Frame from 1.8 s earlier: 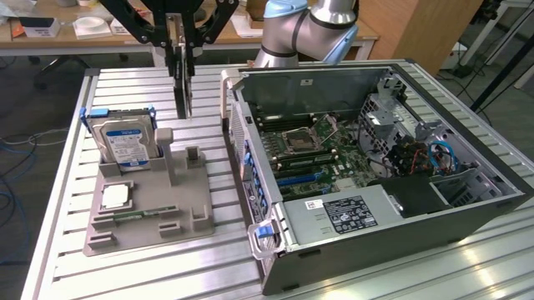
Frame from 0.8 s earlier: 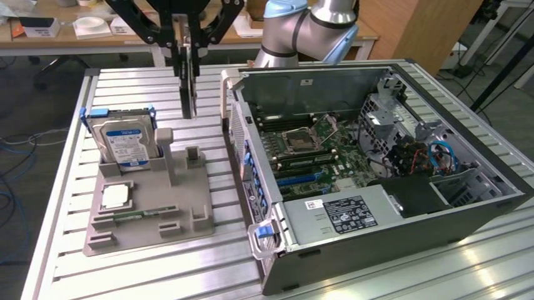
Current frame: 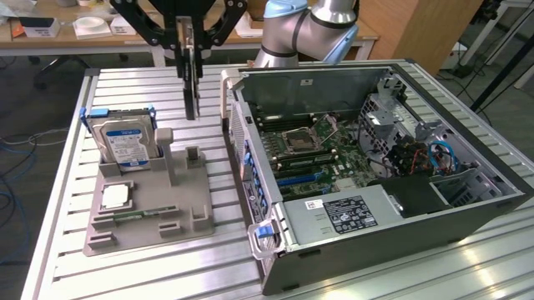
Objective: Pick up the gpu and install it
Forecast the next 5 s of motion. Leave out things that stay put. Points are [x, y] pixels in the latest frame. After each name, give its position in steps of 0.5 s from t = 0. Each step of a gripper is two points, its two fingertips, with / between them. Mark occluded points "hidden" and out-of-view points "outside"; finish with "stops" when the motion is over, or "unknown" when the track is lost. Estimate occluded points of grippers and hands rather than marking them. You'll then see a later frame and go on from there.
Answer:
black graphics card: [189, 73] [190, 74] [191, 75] [192, 76] [193, 77] [196, 77] [198, 77] [204, 78] [210, 78] [215, 77] [219, 78]
gripper: [197, 76]/[183, 76] [198, 77]/[184, 77] [198, 78]/[185, 78] [199, 79]/[186, 79] [200, 79]/[186, 80] [201, 80]/[188, 80] [204, 81]/[190, 81] [209, 81]/[196, 81] [215, 81]/[202, 81] [219, 81]/[207, 81] [224, 81]/[211, 81]

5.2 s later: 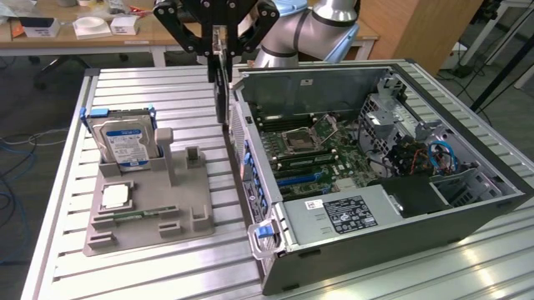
black graphics card: [221, 78] [225, 78] [229, 78] [233, 78] [236, 78] [239, 78] [243, 78] [246, 78] [249, 79] [253, 79] [258, 79]
gripper: [225, 81]/[213, 81] [229, 81]/[217, 81] [233, 81]/[220, 81] [236, 81]/[224, 81] [240, 81]/[228, 81] [243, 81]/[231, 81] [246, 81]/[234, 81] [249, 81]/[237, 81] [252, 81]/[240, 81] [255, 81]/[243, 81] [259, 81]/[248, 81]

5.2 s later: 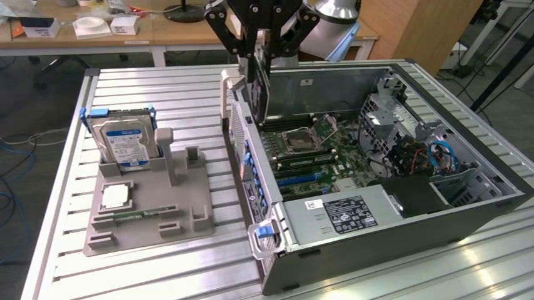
black graphics card: [259, 79] [264, 79] [268, 79] [272, 79] [275, 79] [279, 79] [281, 80] [284, 80] [287, 80] [290, 80] [292, 80]
gripper: [261, 81]/[249, 81] [266, 81]/[255, 81] [270, 81]/[258, 81] [273, 81]/[262, 81] [277, 81]/[265, 81] [280, 81]/[269, 81] [283, 81]/[272, 81] [286, 81]/[275, 81] [289, 81]/[278, 82] [291, 82]/[280, 82] [294, 82]/[283, 82]

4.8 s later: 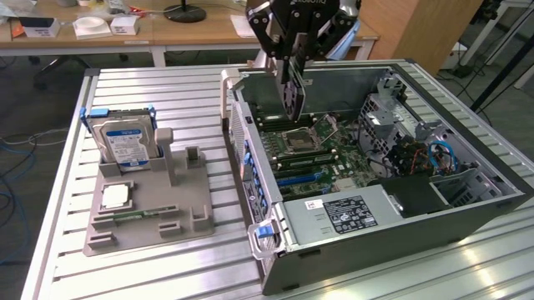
black graphics card: [291, 80] [294, 80] [296, 80] [299, 80] [301, 80] [303, 80] [306, 80] [307, 80] stops
gripper: [293, 82]/[282, 82] [295, 82]/[284, 82] [298, 82]/[287, 82] [300, 82]/[289, 82] [303, 82]/[292, 82] [306, 82]/[295, 83] [308, 82]/[298, 83] [311, 82]/[300, 83] stops

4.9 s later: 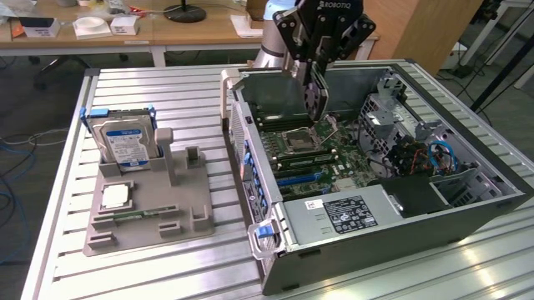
black graphics card: [310, 80] [313, 80] [316, 80] [318, 80] [321, 80] [322, 80] [324, 80] [327, 80] [329, 80] [332, 80] [336, 80]
gripper: [313, 83]/[303, 83] [317, 83]/[307, 83] [319, 82]/[309, 83] [321, 82]/[311, 83] [323, 82]/[313, 83] [325, 82]/[315, 83] [327, 82]/[317, 83] [329, 82]/[319, 83] [332, 82]/[322, 82] [335, 82]/[325, 82] [338, 82]/[328, 82]

